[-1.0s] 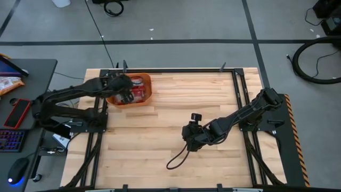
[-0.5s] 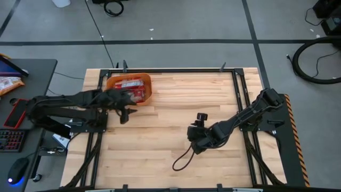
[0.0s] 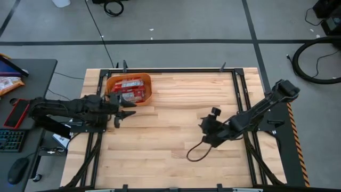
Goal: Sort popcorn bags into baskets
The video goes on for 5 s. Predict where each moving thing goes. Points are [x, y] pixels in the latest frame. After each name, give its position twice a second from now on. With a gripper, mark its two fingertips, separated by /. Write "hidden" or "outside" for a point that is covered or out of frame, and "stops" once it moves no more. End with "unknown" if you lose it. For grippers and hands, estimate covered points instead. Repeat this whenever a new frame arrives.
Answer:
robot's left gripper: [137, 106]/[137, 112] [136, 106]/[135, 110] [135, 106]/[134, 110] [125, 102]/[122, 105] [129, 105]/[127, 109] [134, 111]/[133, 114] stops
robot's right gripper: [199, 125]/[200, 119] [206, 130]/[207, 124] [206, 142]/[205, 136] [207, 140]/[204, 135] [211, 138]/[209, 134] [213, 138]/[210, 134] [211, 134]/[210, 130] [210, 122]/[208, 119] [211, 112]/[210, 109] [217, 100]/[215, 98] [218, 95]/[216, 93]

